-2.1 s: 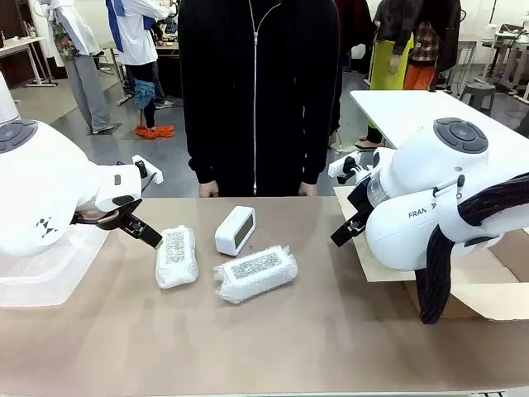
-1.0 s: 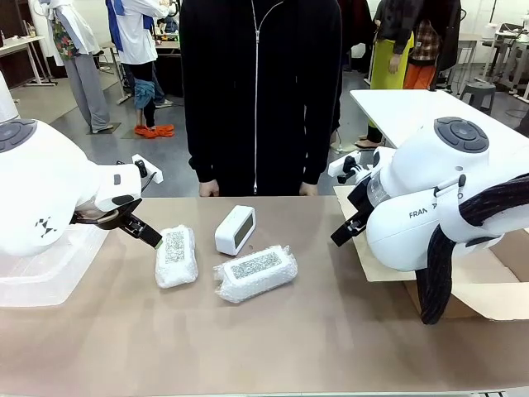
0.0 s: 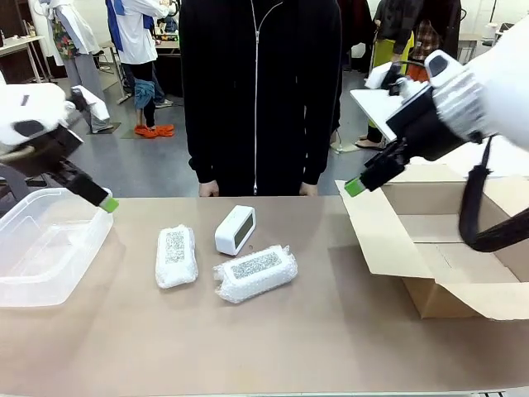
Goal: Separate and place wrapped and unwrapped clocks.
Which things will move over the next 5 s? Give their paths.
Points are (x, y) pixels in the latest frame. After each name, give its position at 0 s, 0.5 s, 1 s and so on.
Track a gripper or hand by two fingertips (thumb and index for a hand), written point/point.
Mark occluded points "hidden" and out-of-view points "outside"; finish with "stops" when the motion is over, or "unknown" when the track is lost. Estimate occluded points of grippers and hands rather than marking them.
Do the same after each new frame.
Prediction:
hand on the left: (217, 198)/(211, 205) (217, 198)/(211, 205) (217, 198)/(211, 205) (211, 198)/(205, 204) (206, 197)/(200, 204) (203, 197)/(197, 204) (206, 197)/(201, 204) (212, 197)/(206, 203) (214, 196)/(209, 203) stops
hand on the right: (302, 199)/(308, 206) (302, 199)/(308, 206) (302, 199)/(308, 206) (276, 181)/(284, 192) (250, 162)/(260, 177) (235, 151)/(247, 169) (239, 151)/(252, 170) (244, 151)/(256, 170) (247, 149)/(257, 169) stops
robot's left gripper: (114, 208)/(88, 189) (80, 209)/(69, 186) (78, 211)/(68, 187) (78, 211)/(68, 187) (78, 211)/(68, 187) (78, 211)/(68, 187) (78, 211)/(68, 187) (78, 211)/(68, 187) (172, 180)/(140, 170) (236, 205)/(196, 196) (239, 201)/(199, 192)
robot's right gripper: (368, 170)/(347, 190) (388, 162)/(377, 188) stops

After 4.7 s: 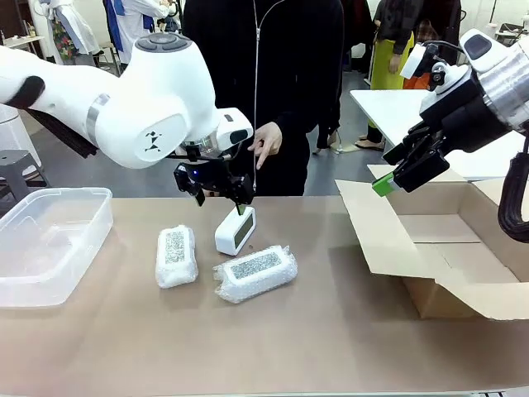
white digital clock: (236, 230) (236, 230) (236, 230) (236, 230) (236, 230) (236, 230) (237, 228) (239, 227) (235, 211) (222, 175) (219, 178)
hand on the right: (248, 149)/(258, 169) (247, 149)/(257, 169) (247, 149)/(257, 169) (247, 149)/(257, 169) (247, 150)/(257, 169) (248, 148)/(257, 166) (251, 137)/(259, 150) (254, 127)/(260, 134) (271, 142)/(276, 145) (308, 194)/(313, 197) (304, 196)/(310, 202)
robot's left gripper: (241, 211)/(203, 203) (241, 200)/(202, 192) (254, 207)/(219, 202) (258, 219)/(224, 212) (248, 224)/(216, 216) (249, 231)/(219, 223) (244, 232)/(228, 228) (239, 232)/(234, 231) (248, 214)/(230, 212) (233, 175)/(212, 174) (230, 177)/(209, 174)

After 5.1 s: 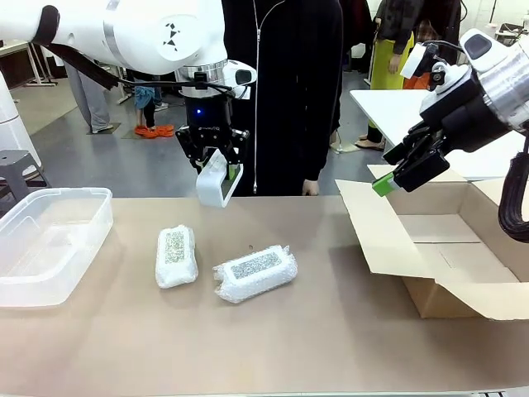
white digital clock: (219, 179) (221, 177) (221, 177) (148, 172) (96, 179) (70, 196) (45, 212) (50, 229) (50, 238) stops
robot's left gripper: (230, 177)/(208, 175) (231, 176)/(210, 174) (231, 176)/(209, 174) (183, 173)/(161, 172) (62, 185)/(39, 187) (54, 195)/(32, 196) (46, 214)/(26, 214) (58, 229)/(36, 231) (60, 227)/(30, 229) (35, 206)/outside (1, 178)/outside

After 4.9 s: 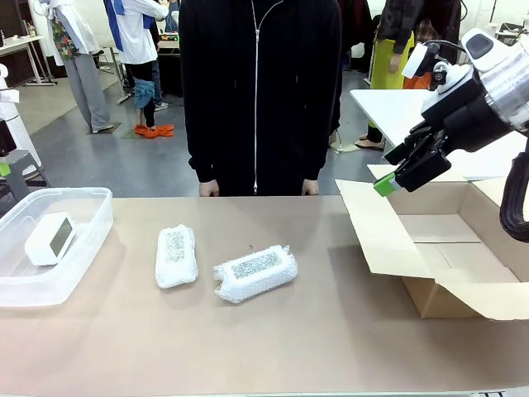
hand on the right: (303, 196)/(310, 203) (303, 196)/(310, 203) (303, 196)/(309, 203) (303, 196)/(309, 203) (303, 196)/(309, 203) (303, 196)/(309, 203) (302, 196)/(309, 203) (302, 196)/(308, 203) (302, 196)/(309, 203) (282, 152)/(289, 159) (231, 141)/(233, 157)
robot's left gripper: (3, 181)/outside (8, 185)/outside (3, 179)/outside (3, 179)/outside (5, 178)/outside (76, 142)/(53, 144) (66, 161)/(72, 150) (78, 182)/(82, 159) stops

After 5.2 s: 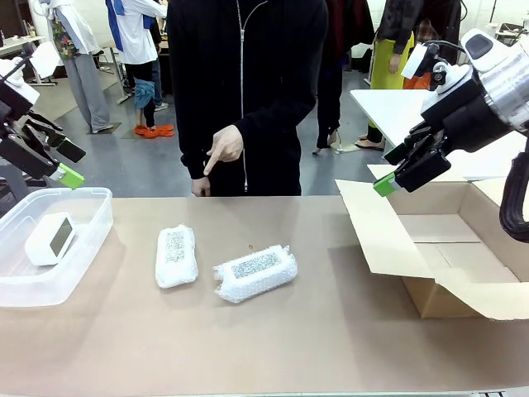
hand on the left: (208, 196)/(203, 203) (196, 198)/(190, 204) (203, 197)/(198, 204) outside outside outside outside outside outside outside outside
hand on the right: (207, 154)/(205, 175) (199, 154)/(199, 175) (206, 155)/(206, 176) outside outside outside outside outside outside outside (217, 152)/(217, 173)
robot's right gripper: (390, 161)/(379, 189) (390, 161)/(379, 189) (390, 161)/(379, 189) (300, 171)/(272, 189) (218, 213)/(179, 224) (216, 215)/(178, 227) (207, 231)/(169, 238) (187, 243)/(147, 248) (187, 242)/(147, 250) (191, 242)/(153, 251) (193, 247)/(155, 255)

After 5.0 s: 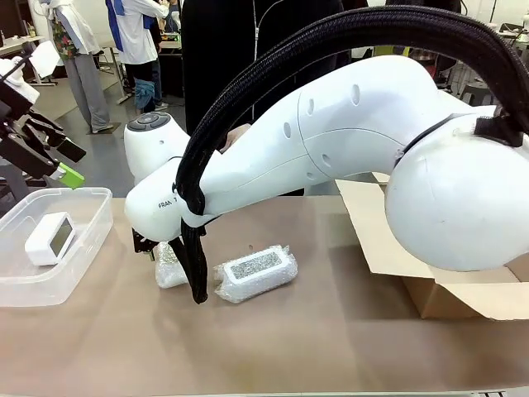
bubble-wrapped clock: (176, 256) (177, 256) (178, 255) (193, 209) (206, 198) (209, 196) (208, 196) (235, 185) (354, 160) (438, 201) (442, 230)
hand on the right: (217, 152)/(217, 173) (217, 152)/(217, 173) (217, 152)/(217, 173) (279, 68)/(285, 73) (310, 175)/(315, 182) (304, 194)/(309, 199) stops
robot's right gripper: (193, 247)/(155, 255) (191, 249)/(159, 256) (192, 248)/(162, 255) (211, 204)/(179, 207) (223, 191)/(188, 194) (226, 190)/(192, 192) (225, 190)/(190, 193) (234, 181)/(199, 183) (382, 151)/(348, 154) (461, 202)/(427, 201) (458, 230)/(425, 225)

